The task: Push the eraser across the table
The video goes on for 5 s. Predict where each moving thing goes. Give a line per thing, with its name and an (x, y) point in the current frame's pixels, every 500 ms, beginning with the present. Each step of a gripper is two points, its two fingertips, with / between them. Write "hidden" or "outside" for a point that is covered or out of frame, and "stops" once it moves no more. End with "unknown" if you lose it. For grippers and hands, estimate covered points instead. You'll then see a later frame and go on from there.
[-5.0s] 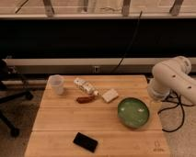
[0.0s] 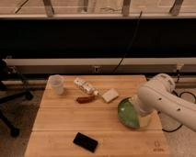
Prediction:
robot's right gripper: (142, 125)/(130, 102) (140, 126)/(128, 103) (138, 126)/(126, 104) (136, 127)/(124, 105) (135, 128)/(122, 106) (133, 128)/(120, 106) (130, 127)/(118, 106) (128, 127)/(115, 105) (126, 126)/(114, 105) (124, 127)/(112, 106) (123, 127)/(111, 106)

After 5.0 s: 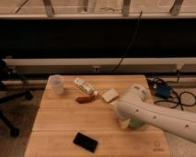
robot's right gripper: (123, 127)/(111, 106) (121, 127)/(109, 107) (120, 128)/(108, 107) (118, 129)/(106, 109) (117, 130)/(105, 110) (116, 131)/(104, 111) (114, 131)/(103, 113) (113, 131)/(101, 113) (113, 132)/(100, 112) (111, 131)/(98, 112) (110, 131)/(97, 112)

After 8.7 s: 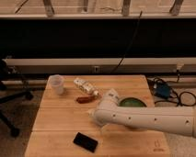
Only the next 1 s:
robot's right gripper: (101, 132)/(87, 114) (99, 131)/(90, 120) (98, 135)/(97, 134)

